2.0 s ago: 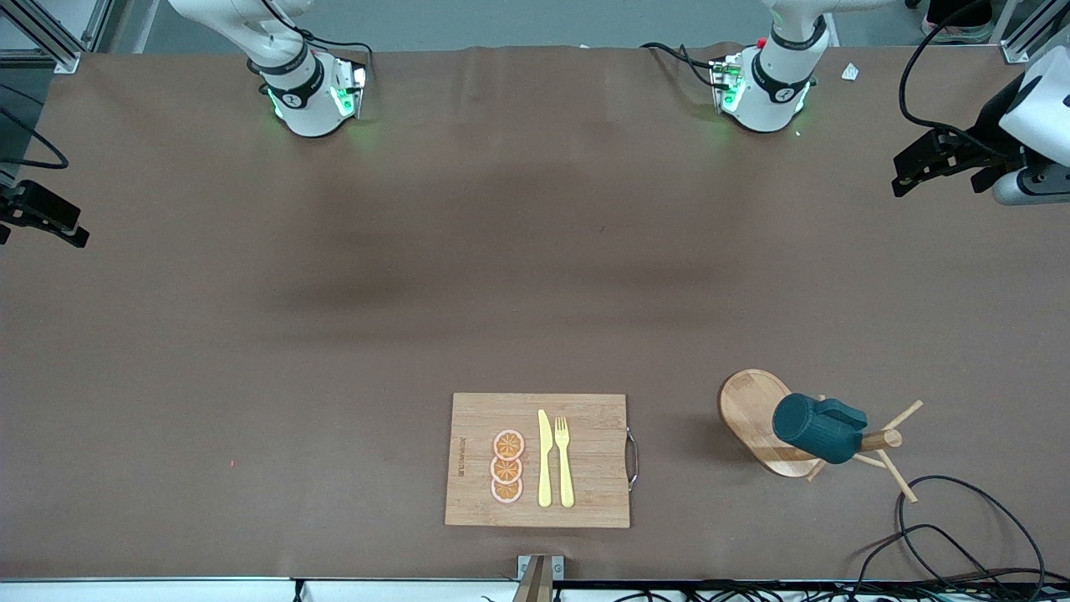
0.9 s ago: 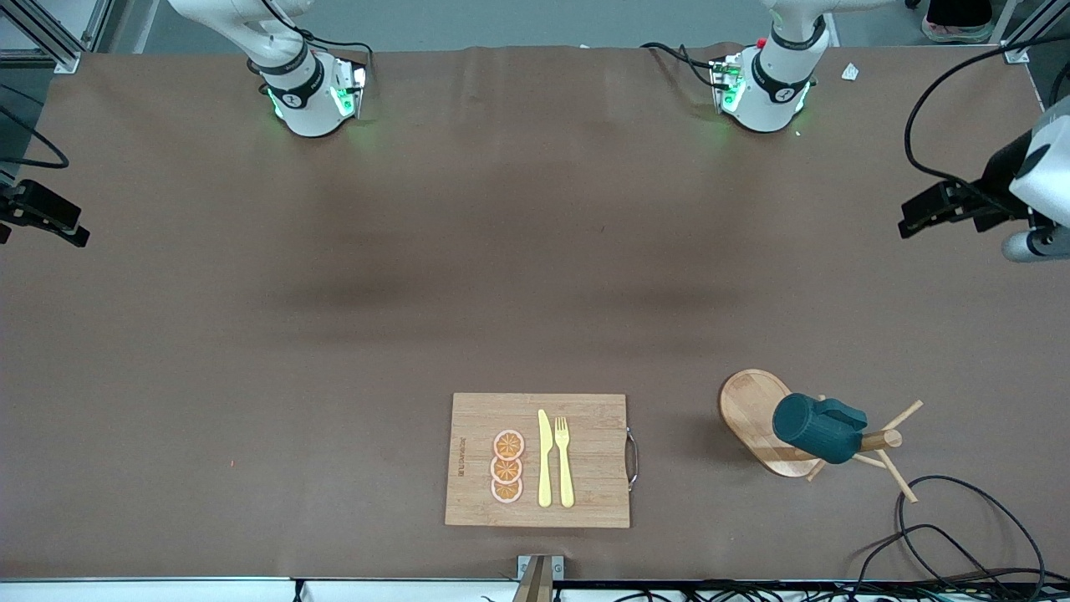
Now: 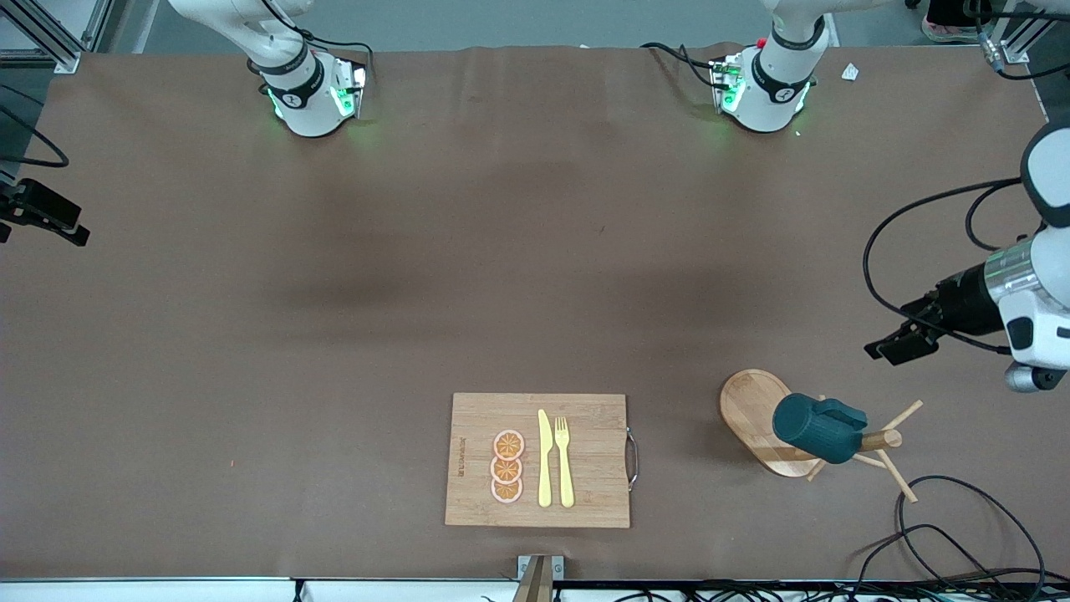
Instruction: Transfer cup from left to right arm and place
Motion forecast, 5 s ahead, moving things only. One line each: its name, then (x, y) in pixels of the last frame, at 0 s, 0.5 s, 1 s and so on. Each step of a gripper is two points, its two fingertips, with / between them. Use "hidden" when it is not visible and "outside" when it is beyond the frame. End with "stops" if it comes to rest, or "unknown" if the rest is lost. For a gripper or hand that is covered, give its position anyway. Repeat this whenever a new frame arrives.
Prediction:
dark teal cup: (819, 428) (819, 428) (819, 428) (819, 428) (819, 428) (820, 422) (820, 412) (812, 397) (785, 375) (739, 368) (677, 371)
robot's left gripper: (872, 353)/(904, 315) (876, 410)/(883, 360) (852, 436)/(849, 384) (835, 446)/(831, 394) (817, 450)/(814, 399) (814, 449)/(811, 405) (816, 446)/(813, 401) (821, 420)/(823, 375) (787, 397)/(799, 354) (710, 369)/(741, 335) (641, 370)/(682, 345)

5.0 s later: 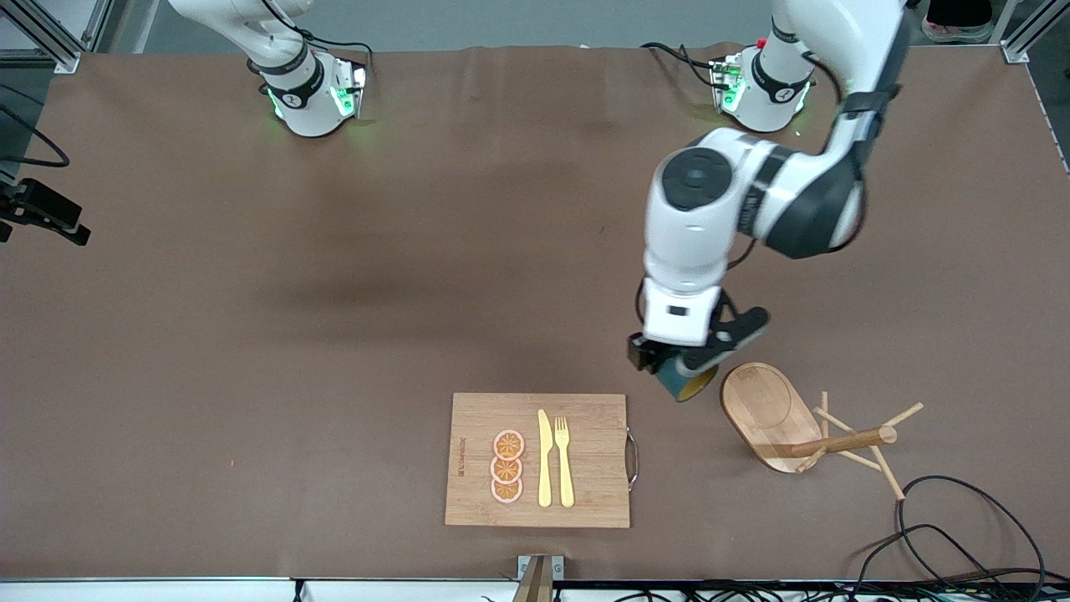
dark teal cup: (684, 371) (607, 370) (558, 358) (537, 331) (527, 314) (525, 305) stops
robot's left gripper: (649, 368)/(690, 343) (578, 372)/(619, 353) (537, 362)/(577, 348) (516, 333)/(553, 320) (511, 323)/(547, 312) (499, 304)/(540, 293) (491, 281)/(532, 268) (489, 251)/(529, 233) (494, 242)/(537, 218) (544, 249)/(590, 216) (671, 276)/(722, 237)
robot's right gripper: (7, 236)/(81, 239) (7, 236)/(81, 239) (7, 236)/(81, 239) (7, 235)/(81, 238) (7, 234)/(81, 238) (8, 234)/(81, 238) (8, 234)/(82, 238) (8, 234)/(82, 237) (8, 234)/(82, 237) (50, 245)/(119, 251) (239, 279)/(294, 300)

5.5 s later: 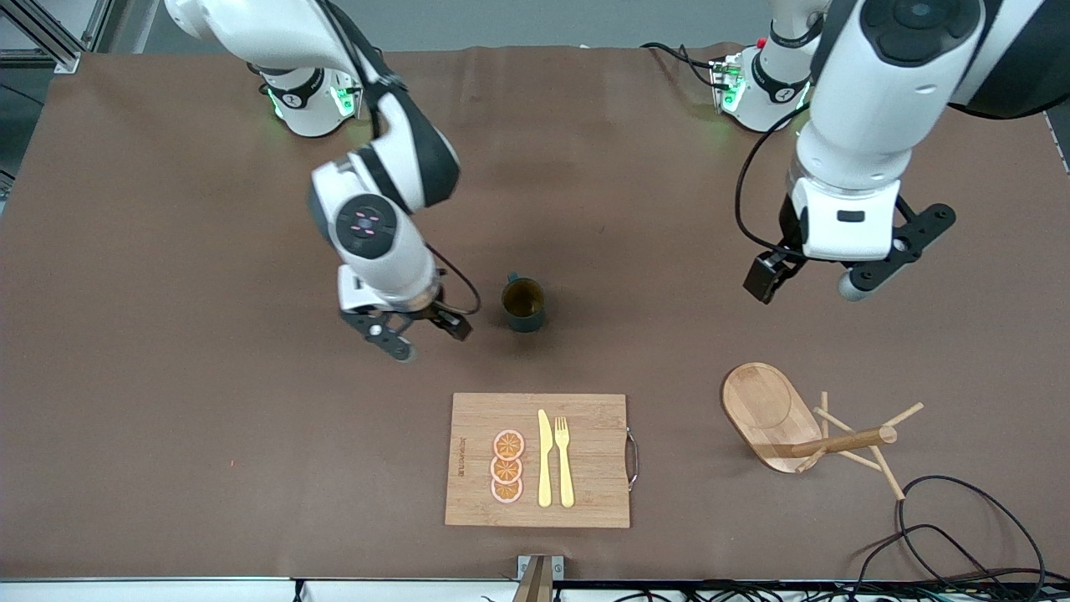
dark teal cup: (525, 304) (525, 304) (525, 304) (525, 304) (525, 304) (499, 332) (367, 386) (273, 393) (227, 387) stops
robot's left gripper: (763, 296)/(813, 256) (767, 294)/(821, 261) (796, 291)/(851, 258) (841, 282)/(904, 258) (904, 248)/(975, 238) (924, 208)/(999, 205) (907, 184)/(980, 183) stops
robot's right gripper: (415, 305)/(455, 333) (491, 307)/(525, 336) (515, 301)/(547, 330) (528, 303)/(555, 328) (540, 316)/(542, 319) (513, 339)/(515, 341) (381, 394)/(384, 396) (278, 402)/(280, 403) (229, 392)/(231, 393) (236, 388)/(240, 389) (214, 391)/(248, 400)

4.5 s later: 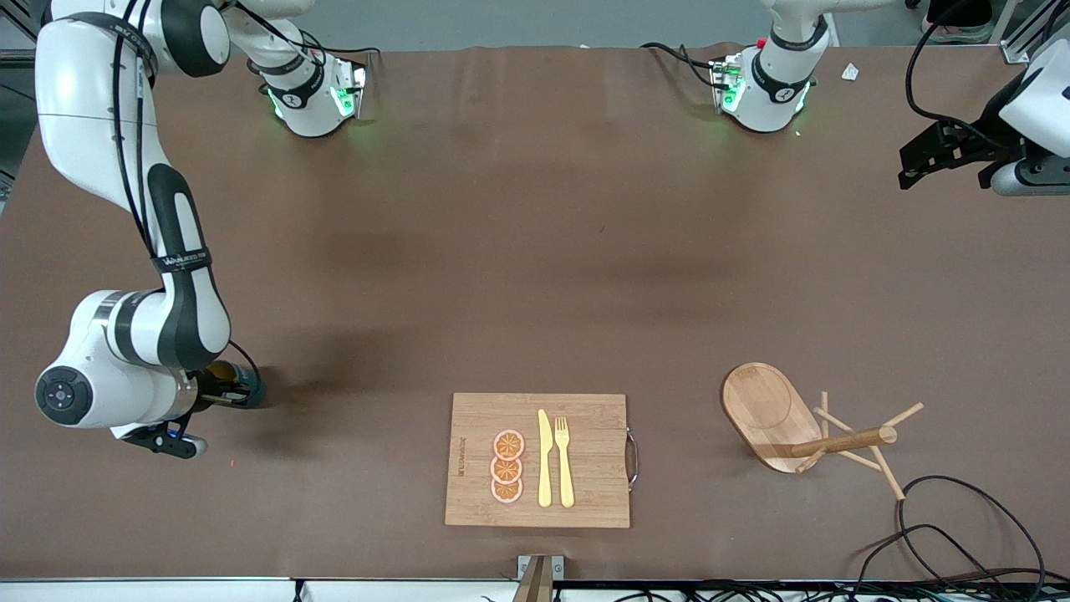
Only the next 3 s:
robot's right gripper: (236, 388)/(240, 389) (217, 390)/(249, 398) (139, 382)/(197, 383) (66, 319)/(136, 318) (22, 282)/(98, 281) (12, 247)/(88, 247) (16, 242)/(91, 243)

